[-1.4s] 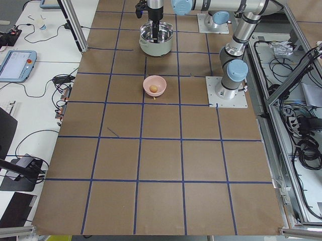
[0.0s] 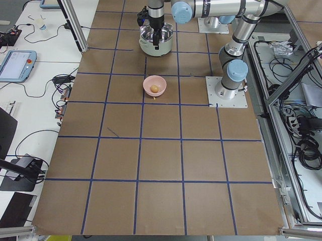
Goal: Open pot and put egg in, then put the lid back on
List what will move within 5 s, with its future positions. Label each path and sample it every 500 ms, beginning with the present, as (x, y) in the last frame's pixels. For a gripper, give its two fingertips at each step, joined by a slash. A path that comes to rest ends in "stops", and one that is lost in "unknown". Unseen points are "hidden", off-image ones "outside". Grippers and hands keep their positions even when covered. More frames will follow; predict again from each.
glass pot lid: (156, 31) (156, 31) (156, 31) (156, 31) (156, 31) (154, 25) (151, 17) (148, 7) (147, 3) stops
robot's left gripper: (157, 50)/(160, 40) (159, 62)/(163, 53) (157, 73)/(162, 63) (153, 78)/(161, 70) (154, 80)/(160, 72) (155, 81)/(161, 73) (155, 83)/(162, 75) (152, 86)/(159, 78) (151, 86)/(159, 79) (152, 90)/(160, 82) (152, 91)/(160, 83)
robot's right gripper: (150, 17)/(152, 10) (153, 25)/(155, 18) (155, 28)/(156, 21) (155, 29)/(157, 23) (156, 29)/(157, 25) (153, 25)/(154, 21) (148, 14)/(150, 10) (145, 1)/outside outside stops

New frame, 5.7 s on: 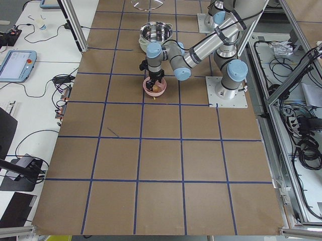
brown egg: (156, 89) (155, 89) (155, 88) (154, 88) (154, 88) (154, 89) (154, 89) (154, 89) (153, 85) (152, 77) (151, 60)
robot's left gripper: (152, 90)/(160, 83) (151, 91)/(158, 84) (150, 91)/(157, 83) (150, 90)/(156, 84) (151, 91)/(157, 85) (151, 91)/(157, 85) (152, 91)/(156, 87) (152, 91)/(156, 86) (151, 89)/(155, 85) (149, 80)/(153, 76) (145, 60)/(148, 56)

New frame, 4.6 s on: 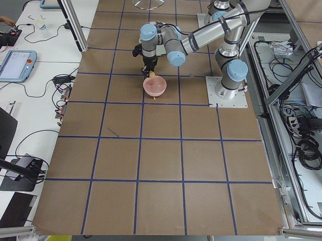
brown egg: (151, 75) (150, 56) (149, 38) (149, 37) stops
glass pot lid: (148, 1) (148, 1) (148, 1) (148, 1) (148, 1) (148, 1) (148, 1) (148, 1) (148, 1) (148, 5) (147, 13)
robot's left gripper: (148, 77)/(152, 72) (144, 55)/(147, 51) (146, 40)/(148, 36) (147, 34)/(149, 29) (146, 34)/(147, 29) (148, 35)/(149, 30) (149, 37)/(149, 32) (148, 35)/(149, 27) (145, 32)/(146, 23) (149, 37)/(150, 28) (154, 38)/(155, 28)
robot's right gripper: outside outside outside outside outside outside outside outside outside outside (146, 9)/(148, 6)

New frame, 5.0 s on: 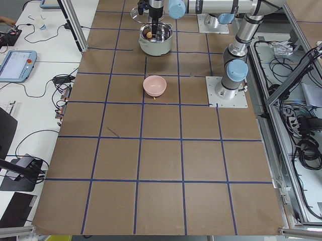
glass pot lid: (147, 14) (151, 21) (154, 27) (155, 28) (157, 28) stops
robot's right gripper: (146, 10)/(147, 6) (149, 22)/(151, 19) (152, 24)/(153, 21) (154, 25)/(156, 21) (155, 25)/(157, 21) (155, 25)/(157, 22) (155, 25)/(157, 21) (154, 24)/(156, 20) (149, 18)/(151, 13) (146, 1)/outside outside

